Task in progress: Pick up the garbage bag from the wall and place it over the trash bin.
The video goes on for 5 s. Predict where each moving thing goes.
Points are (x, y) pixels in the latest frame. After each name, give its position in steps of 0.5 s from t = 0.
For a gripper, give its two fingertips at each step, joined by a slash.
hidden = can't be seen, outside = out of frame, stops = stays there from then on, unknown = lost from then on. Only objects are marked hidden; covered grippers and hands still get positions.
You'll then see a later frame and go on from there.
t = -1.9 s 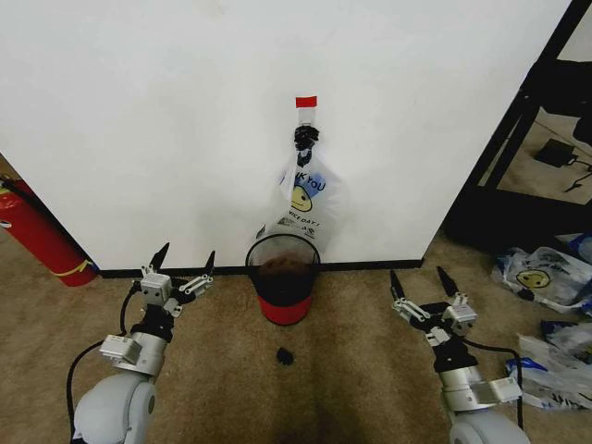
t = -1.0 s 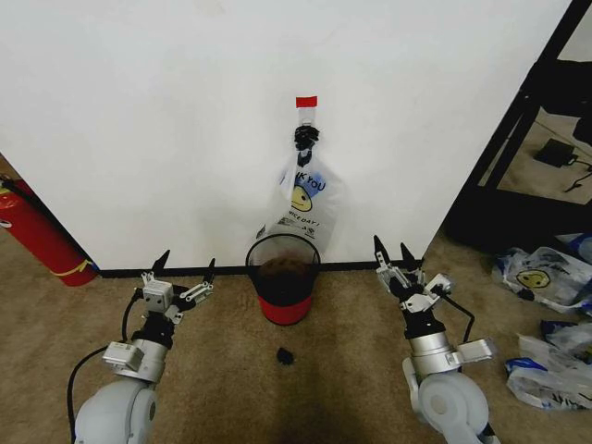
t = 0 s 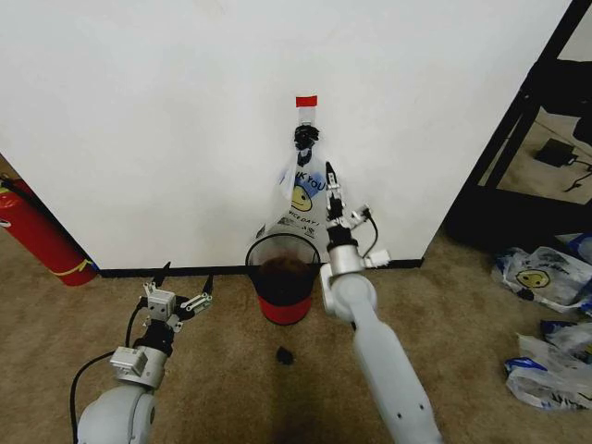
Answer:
robot's left gripper: (169, 265)/(209, 272) (165, 264)/(206, 271) (168, 265)/(208, 272) (164, 269)/(205, 277) (162, 272)/(203, 279) (164, 274)/(205, 282) (164, 275)/(205, 283) (167, 277)/(207, 284) (167, 277)/(207, 285) (167, 276)/(207, 284) (168, 271)/(208, 280)
robot's right gripper: (326, 182)/(328, 164) (323, 170)/(323, 151) (308, 169)/(305, 152) (310, 167)/(307, 150) (309, 162)/(306, 152) (305, 165)/(301, 155) (304, 163)/(301, 158) (305, 159)/(303, 157) (305, 157)/(305, 157) (291, 175)/(291, 175) (307, 233)/(307, 233)

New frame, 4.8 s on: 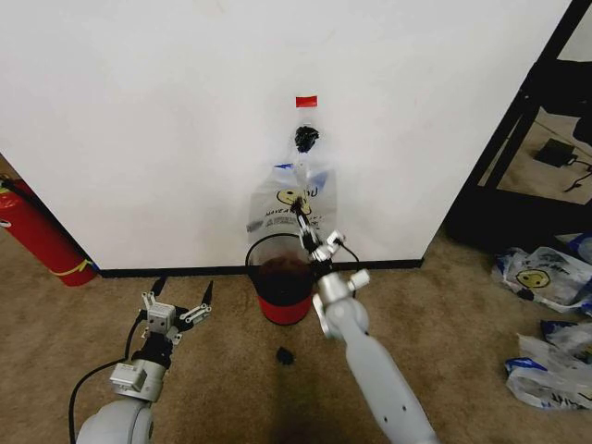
translucent smiley plastic bag with blue handles: (294, 199) (307, 207) (317, 214) (320, 216) (317, 210) (310, 203) stops
robot's left gripper: (168, 273)/(209, 282) (171, 271)/(212, 280) (175, 270)/(216, 280) (173, 270)/(214, 279) (170, 270)/(211, 280) (174, 274)/(214, 284) (167, 273)/(207, 281) (174, 267)/(212, 276) (211, 223)/(247, 239) (263, 204)/(296, 215) (262, 204)/(297, 218)
robot's right gripper: (297, 205)/(297, 205) (316, 253)/(316, 253) (329, 279)/(329, 279) (333, 288)/(333, 288) (347, 274)/(341, 278) (347, 213)/(319, 234) (328, 202)/(304, 222) (334, 206)/(327, 211) (349, 208)/(349, 208) (347, 212)/(347, 213) (345, 215)/(345, 215)

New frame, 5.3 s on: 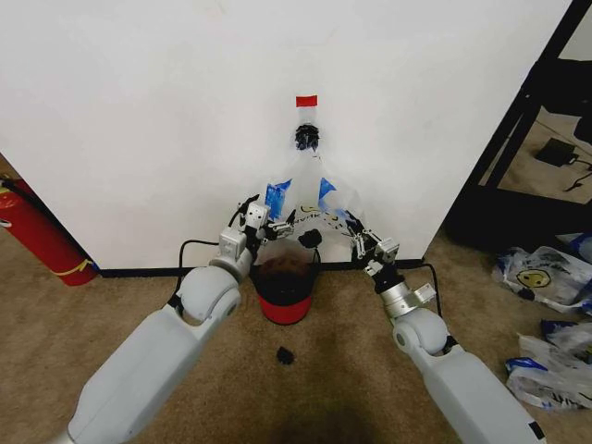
translucent smiley plastic bag with blue handles: (312, 203) (312, 202) (308, 209) (302, 222) (295, 220) (283, 233) (285, 244) (294, 257) (294, 262) (290, 273) (287, 273)
robot's left gripper: (258, 198)/(292, 211) (268, 201)/(291, 209) (273, 211)/(277, 212) (260, 228)/(260, 228) (240, 205)/(240, 205) (236, 214)/(236, 214) (248, 234)/(248, 234) (269, 250)/(269, 250) (248, 259)/(248, 259) (237, 283)/(237, 283) (229, 281)/(229, 281)
robot's right gripper: (347, 215)/(347, 215) (351, 212)/(351, 212) (349, 212)/(349, 212) (351, 258)/(351, 258) (365, 248)/(365, 248) (347, 233)/(347, 233) (331, 251)/(331, 252) (341, 267)/(341, 267) (346, 280)/(345, 280) (339, 294)/(339, 294) (341, 276)/(341, 276)

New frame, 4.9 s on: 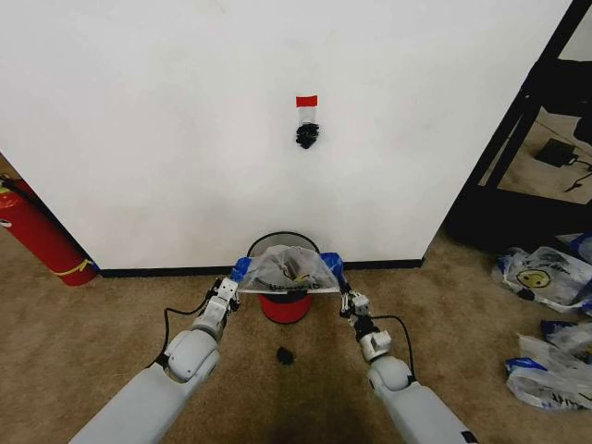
translucent smiley plastic bag with blue handles: (288, 272) (285, 275) (286, 278) (287, 282) (287, 282) (287, 282) (287, 282) (288, 282) (288, 282) (292, 288) (298, 295)
black mesh trash bin with red base: (283, 277) (283, 275) (283, 277) (283, 278) (283, 278) (284, 278) (283, 278) (283, 278) (285, 278) (283, 279) (284, 291)
robot's left gripper: (231, 281)/(231, 281) (226, 286)/(226, 286) (232, 293)/(237, 295) (218, 296)/(238, 310) (251, 247)/(275, 271) (240, 238)/(265, 250) (223, 238)/(250, 244) (239, 246)/(266, 252) (252, 252)/(267, 255) (257, 259)/(258, 259) (250, 280)/(251, 280)
robot's right gripper: (341, 280)/(341, 280) (337, 275)/(337, 275) (342, 283)/(334, 285) (372, 291)/(350, 304) (384, 285)/(355, 300) (393, 289)/(361, 305) (399, 281)/(368, 303) (416, 269)/(387, 297) (415, 270)/(385, 298) (419, 264)/(389, 292) (419, 251)/(389, 282)

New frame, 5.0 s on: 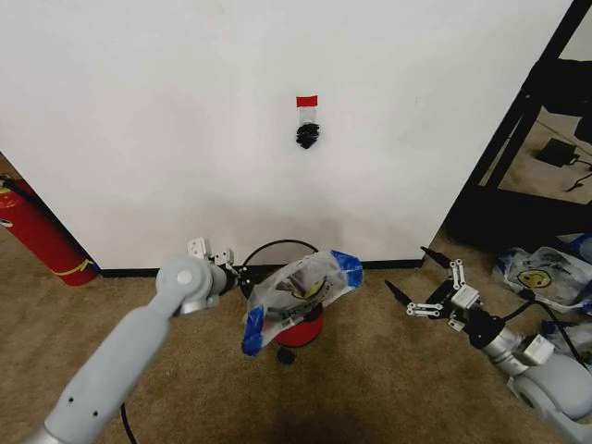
translucent smiley plastic bag with blue handles: (298, 295) (308, 310) (320, 328) (322, 334) (322, 334) (322, 334) (322, 334) (324, 332) (324, 327) (319, 321) (317, 321)
black mesh trash bin with red base: (284, 291) (290, 304) (300, 323) stops
robot's left gripper: (250, 280)/(251, 280) (254, 307)/(255, 306) (266, 329)/(267, 328) (263, 332)/(274, 325) (253, 288)/(286, 284) (319, 303)/(356, 322) (326, 297)/(354, 316) (327, 290)/(337, 297) (310, 293)/(310, 293) (293, 285)/(293, 285) (290, 284)/(290, 284)
robot's right gripper: (419, 251)/(389, 282) (415, 248)/(384, 280) (417, 249)/(387, 281) (414, 252)/(383, 284) (415, 255)/(385, 287) (414, 289)/(387, 318) (410, 297)/(384, 326) (409, 294)/(382, 322) (391, 308)/(363, 330) (371, 319)/(343, 325) (354, 314)/(327, 310)

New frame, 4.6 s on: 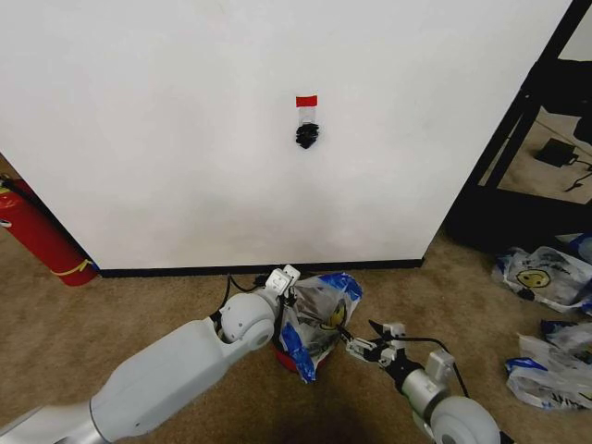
translucent smiley plastic bag with blue handles: (317, 320) (317, 321) (317, 323) (316, 324) (317, 324) (320, 318) (314, 313) (319, 312) (323, 314) (326, 317) (330, 320)
black mesh trash bin with red base: (302, 323) (302, 323) (302, 323) (302, 324) (307, 327) (321, 324) (319, 329) (328, 324) (333, 322) stops
robot's left gripper: (291, 282)/(291, 282) (290, 285)/(290, 285) (291, 286)/(291, 286) (289, 288)/(289, 288) (296, 287)/(296, 287) (274, 261)/(274, 261) (248, 274)/(248, 274) (242, 288)/(249, 292) (271, 275)/(292, 298) (286, 268)/(301, 295) (295, 278)/(307, 304)
robot's right gripper: (367, 321)/(339, 325) (350, 314)/(323, 309) (346, 321)/(318, 317) (339, 323)/(325, 321) (340, 319)/(340, 319) (361, 310)/(361, 310) (360, 305)/(360, 305) (364, 298)/(364, 298) (366, 291)/(365, 291) (369, 288)/(369, 288) (367, 285)/(367, 285)

